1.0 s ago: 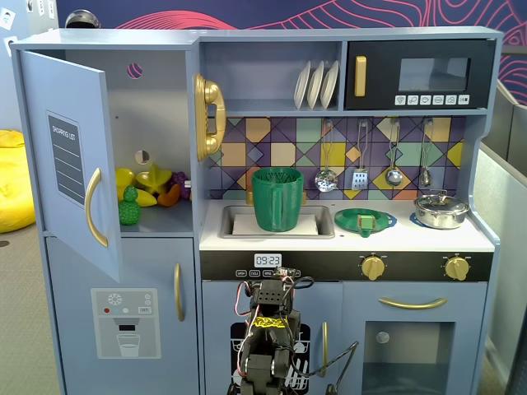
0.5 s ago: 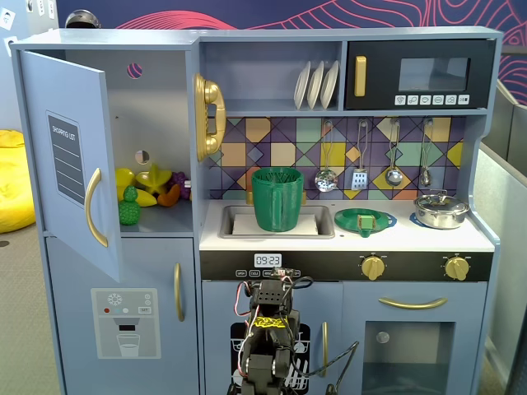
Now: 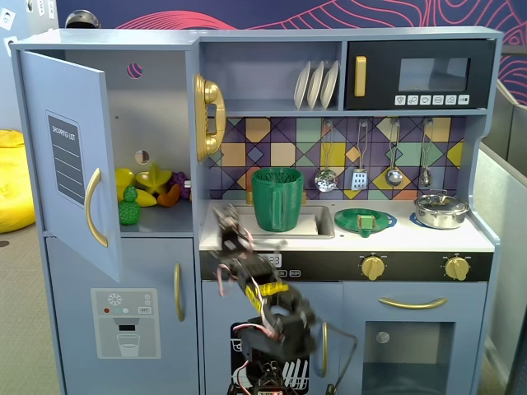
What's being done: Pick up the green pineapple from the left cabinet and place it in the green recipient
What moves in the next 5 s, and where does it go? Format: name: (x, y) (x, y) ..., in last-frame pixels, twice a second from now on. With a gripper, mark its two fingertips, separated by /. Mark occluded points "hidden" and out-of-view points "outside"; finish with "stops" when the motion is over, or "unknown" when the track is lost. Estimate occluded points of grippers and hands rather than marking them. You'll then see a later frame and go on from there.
green toy pineapple: (129, 207) (129, 207) (129, 207) (129, 207) (129, 206) (136, 203) (168, 192) (201, 181) (245, 159) (282, 137) hidden
gripper: (214, 245)/(213, 240) (166, 210)/(164, 194) (158, 205)/(155, 188) (149, 201)/(145, 181) (143, 201)/(139, 181) (134, 197)/(131, 179) (133, 200)/(130, 194) (172, 173)/(169, 167) (262, 145)/(259, 139) (293, 143)/(292, 136) (282, 146)/(281, 131)

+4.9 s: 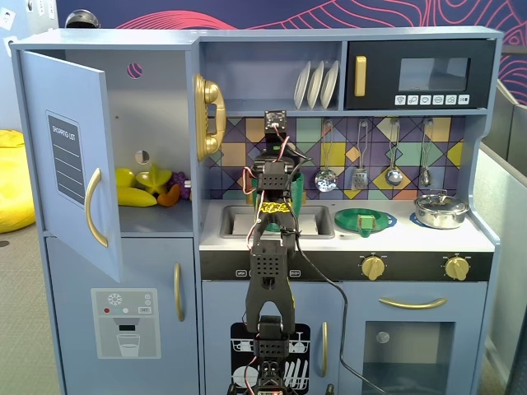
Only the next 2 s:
gripper: (284, 145)/(283, 132) (282, 148)/(281, 132) (279, 205)/(278, 193) (281, 338)/(281, 333) (280, 349)/(282, 343)

